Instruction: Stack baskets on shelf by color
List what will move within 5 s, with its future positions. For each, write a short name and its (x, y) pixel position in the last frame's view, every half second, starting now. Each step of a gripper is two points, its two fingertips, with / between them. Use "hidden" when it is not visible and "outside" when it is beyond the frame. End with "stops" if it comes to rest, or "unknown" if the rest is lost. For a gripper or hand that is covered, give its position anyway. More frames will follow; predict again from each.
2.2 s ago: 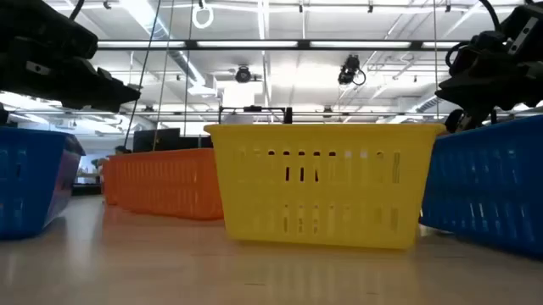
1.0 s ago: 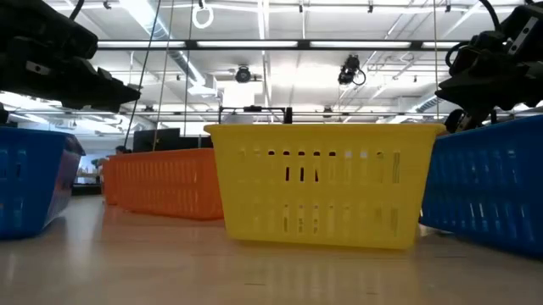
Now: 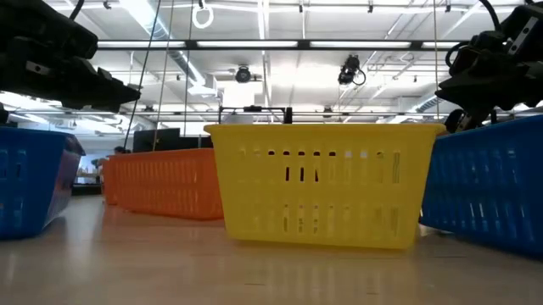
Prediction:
yellow plastic basket: hidden hidden hidden hidden hidden hidden hidden hidden (417, 54) (401, 28) (416, 61)
robot's left gripper: (139, 100)/(137, 100) (139, 100)/(137, 100) (139, 101)/(137, 100) (144, 66)/(142, 62) outside outside outside (201, 17)/outside (214, 23)/(216, 1) (249, 2)/outside (233, 16)/outside
robot's right gripper: (438, 88)/(435, 94) (422, 75)/(420, 81) outside outside outside (369, 72)/(373, 84) (350, 140)/(363, 152) (357, 184)/(367, 186) (406, 77)/(407, 78) outside (422, 62)/(421, 62)

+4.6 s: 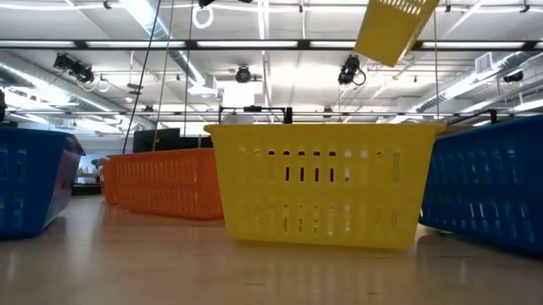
yellow plastic basket: (396, 19) (421, 72) (436, 105) (438, 108) stops
blue plastic basket: (516, 186) (516, 186) (516, 186) (516, 186) (516, 186) (516, 186) (516, 186) (516, 186) (516, 186) (514, 186) (499, 187)
robot's left gripper: (251, 2)/outside (228, 19)/outside (228, 23)/(232, 9) (229, 22)/(232, 8) (218, 29)/(220, 16) (201, 32)/(199, 17) (201, 34)/(200, 18) (197, 17)/outside (192, 10)/outside outside outside
robot's right gripper: outside (431, 74)/(431, 74) (453, 89)/(452, 89) (456, 92)/(454, 93) (456, 87)/(451, 88) (442, 26)/(443, 44) outside outside outside outside outside

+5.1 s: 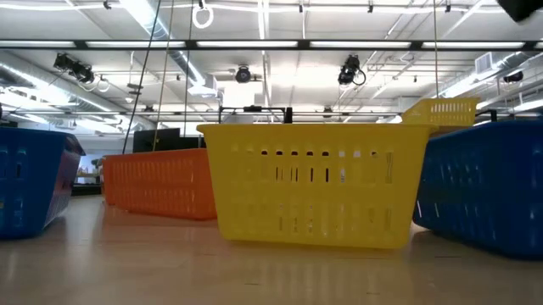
blue plastic basket: hidden (434, 22) (417, 55) (400, 87) (387, 107) (382, 108) (375, 111) stops
robot's left gripper: outside outside outside outside outside outside outside (214, 35)/(217, 22) (234, 121)/(230, 115) (241, 151)/(236, 146) (235, 189)/(230, 188)
robot's right gripper: outside (440, 4)/(440, 4) (374, 55)/(374, 56) (380, 96)/(380, 96) (391, 113)/(391, 113) (381, 113)/(381, 113) (382, 113)/(381, 113) (382, 92)/(381, 93) (378, 5)/(380, 15) outside/(407, 1) outside/(409, 6)

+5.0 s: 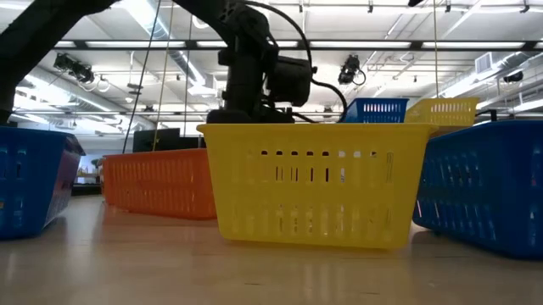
orange plastic basket: hidden (227, 130) (276, 79) (307, 78) (315, 96) (315, 102) (316, 108) stops
robot's left gripper: (235, 189)/(230, 188) (221, 125)/(221, 125) (287, 44)/(287, 44) (316, 79)/(316, 79) (318, 94)/(318, 93) (311, 98)/(314, 97) (316, 62)/(320, 59) (271, 35)/(273, 28) outside outside outside
robot's right gripper: outside/(409, 6) outside/(412, 8) outside outside/(404, 2) outside/(406, 2) outside/(406, 1) outside (404, 5)/(406, 25) outside/(387, 11) outside outside/(427, 40)

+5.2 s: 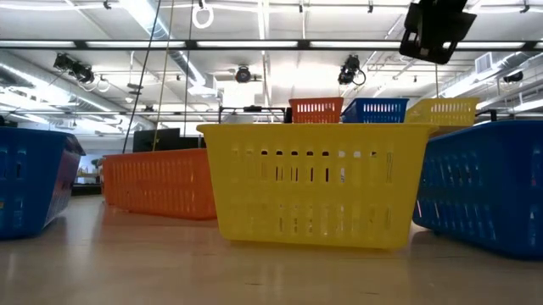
yellow plastic basket: (316, 184) (316, 184) (316, 184) (316, 184) (318, 169) (326, 93) (345, 50) (367, 14) (386, 5) (384, 22) (384, 16)
orange plastic basket: (181, 183) (181, 183) (181, 183) (181, 183) (178, 183) (162, 182) stops
robot's left gripper: outside outside outside (304, 60)/outside (315, 220)/(328, 222) (344, 100)/(344, 99) (380, 3)/(380, 3) outside outside outside (370, 13)/(369, 13)
robot's right gripper: (441, 5)/(425, 45) (533, 62)/(511, 87) outside outside outside outside outside outside outside outside outside

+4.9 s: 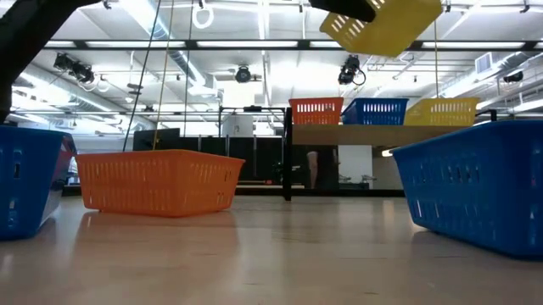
yellow plastic basket: (384, 17) (385, 13) (386, 13) (392, 15) (402, 18) (412, 21) (427, 44) (432, 63) (419, 66) (425, 69) (451, 70)
robot's left gripper: (371, 16)/(370, 16) (361, 14)/(361, 14) (364, 13)/(363, 13) outside outside outside outside outside outside outside outside
robot's right gripper: outside outside (422, 6)/(431, 23) (431, 30)/(431, 31) (423, 35)/(423, 35) (423, 32)/(423, 32) (432, 55)/(432, 55) (437, 60)/(437, 60) (432, 63)/(432, 63) (431, 66)/(431, 66) (450, 71)/(449, 70)

